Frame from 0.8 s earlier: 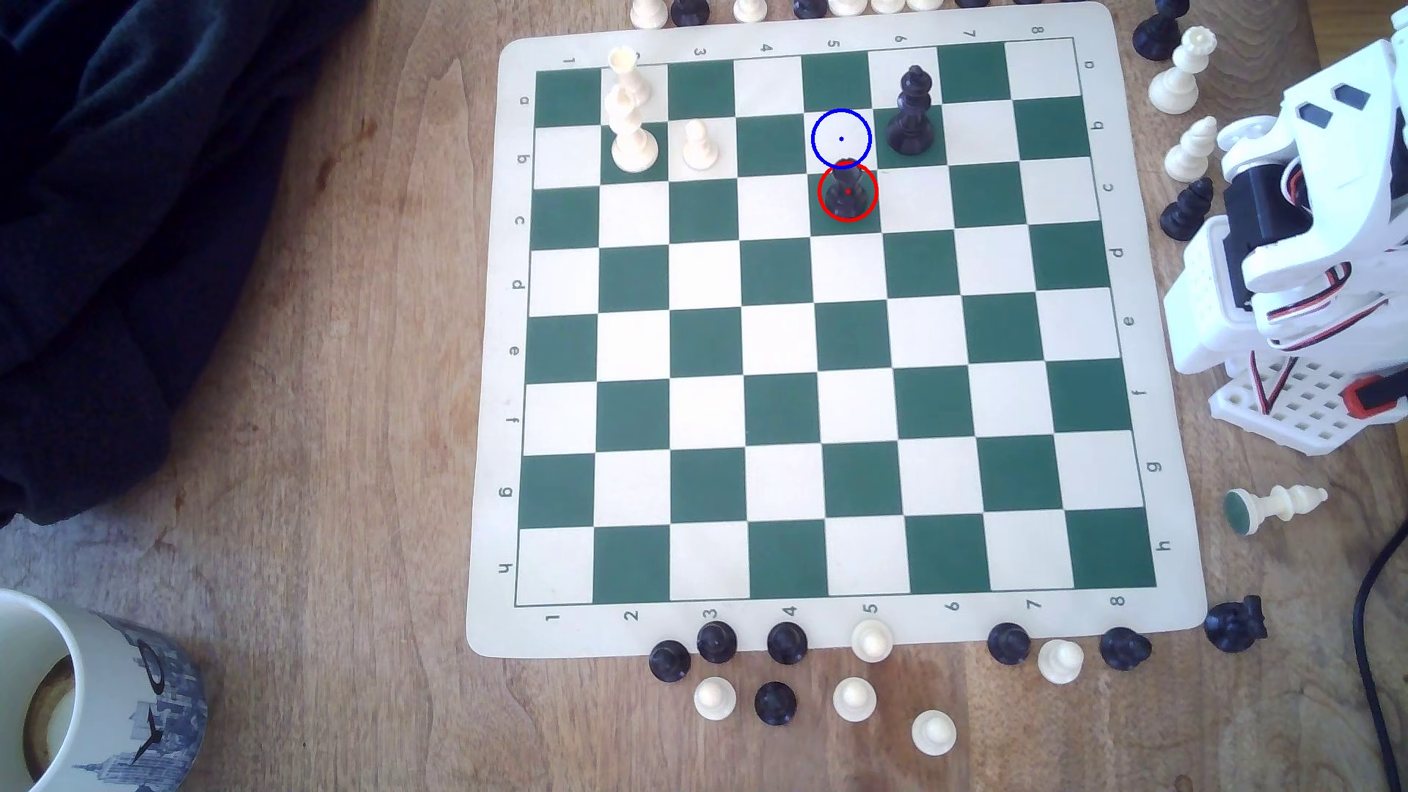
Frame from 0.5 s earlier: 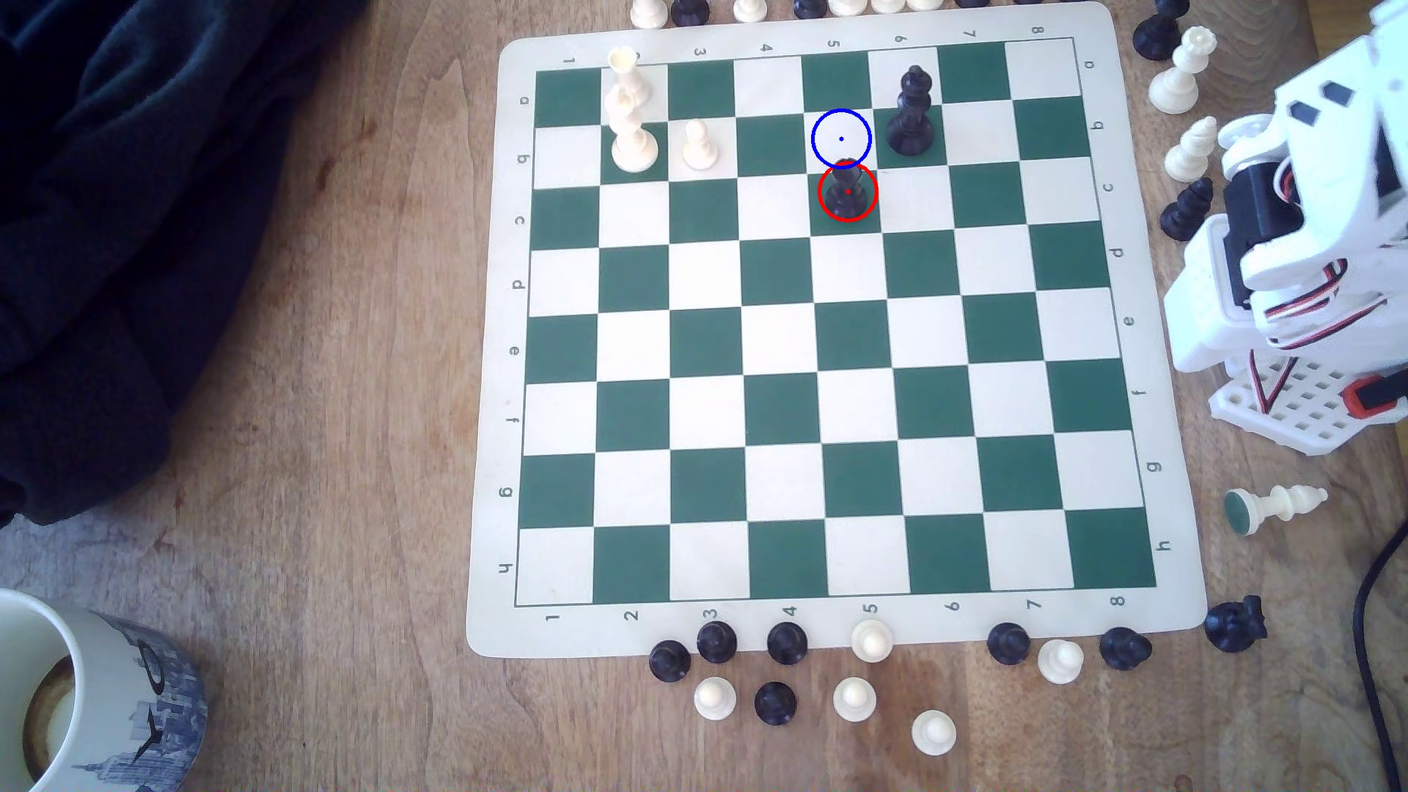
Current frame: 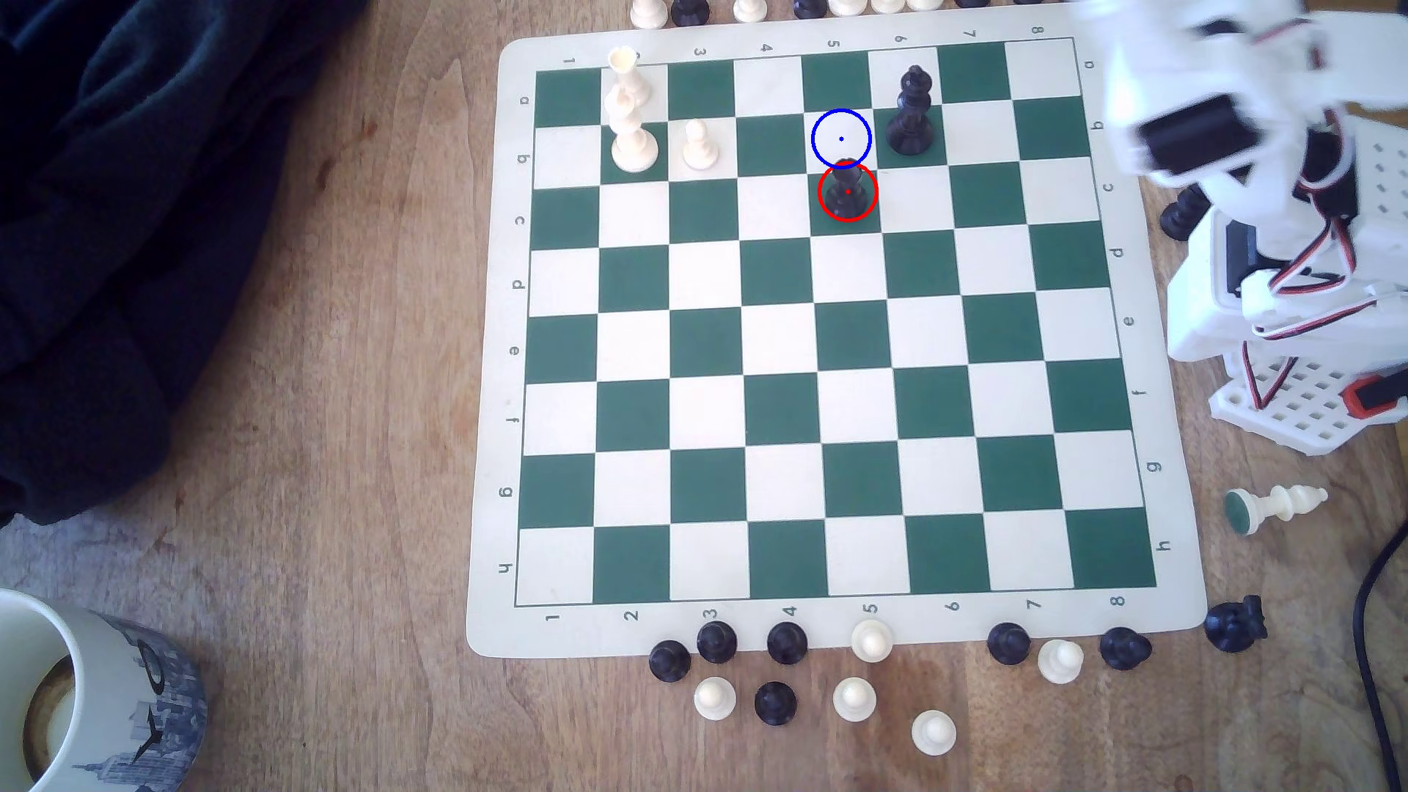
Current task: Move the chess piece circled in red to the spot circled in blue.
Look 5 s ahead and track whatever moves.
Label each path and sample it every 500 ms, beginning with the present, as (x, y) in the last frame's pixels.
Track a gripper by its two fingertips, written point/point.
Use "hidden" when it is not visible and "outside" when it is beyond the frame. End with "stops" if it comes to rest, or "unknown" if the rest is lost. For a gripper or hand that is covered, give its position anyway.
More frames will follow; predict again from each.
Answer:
gripper: outside (866, 122)/(867, 122) (891, 148)/(895, 141) (882, 187)/(896, 165) (863, 200)/(881, 171) (863, 220)/(880, 191) (847, 201)/(867, 172) (828, 191)/(848, 162) (834, 199)/(852, 173) (832, 199)/(842, 183) (832, 200)/(842, 184)

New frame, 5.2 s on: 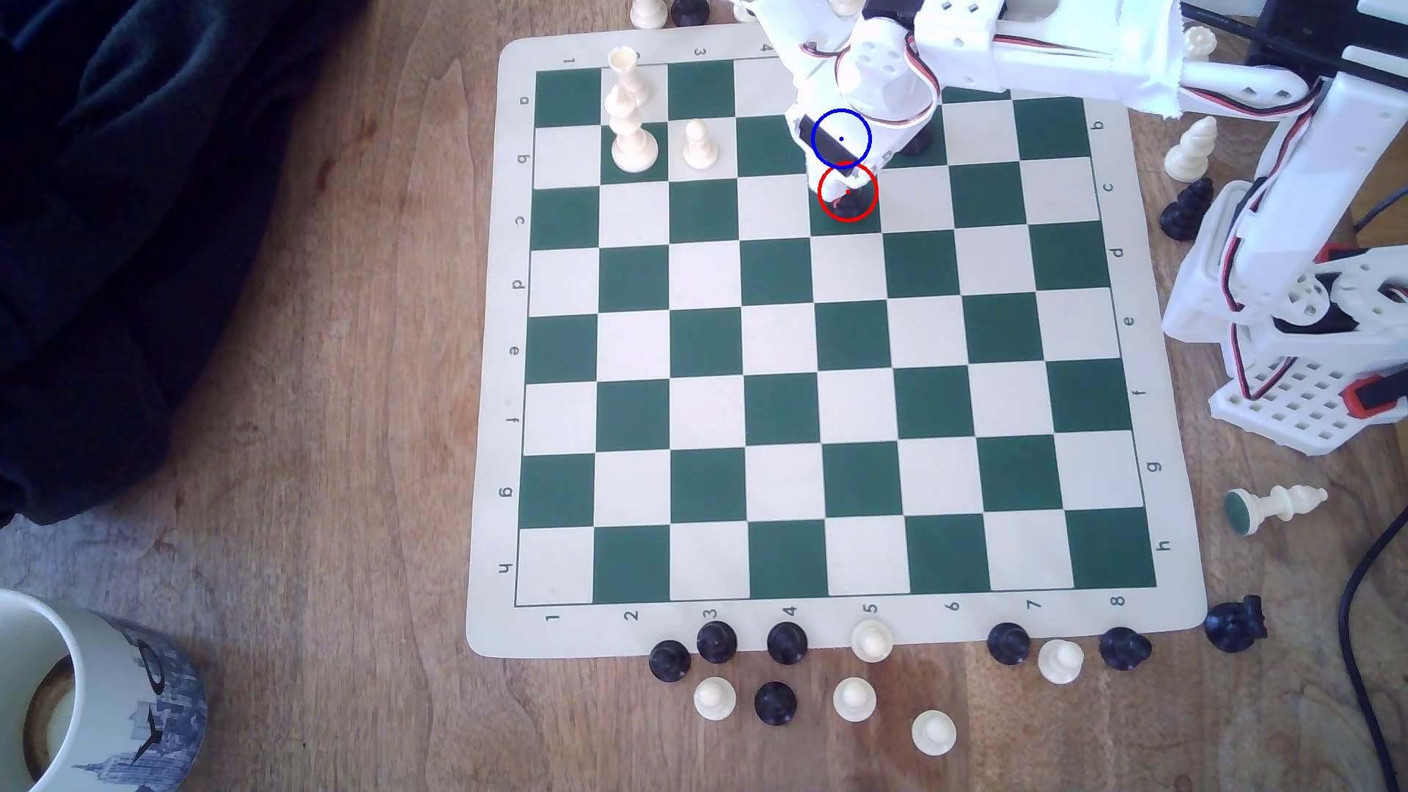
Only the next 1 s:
black chess piece: (849, 191) (840, 158) (831, 124)
gripper: (837, 201)/(846, 186) (831, 148)/(841, 133) (810, 101)/(822, 88)

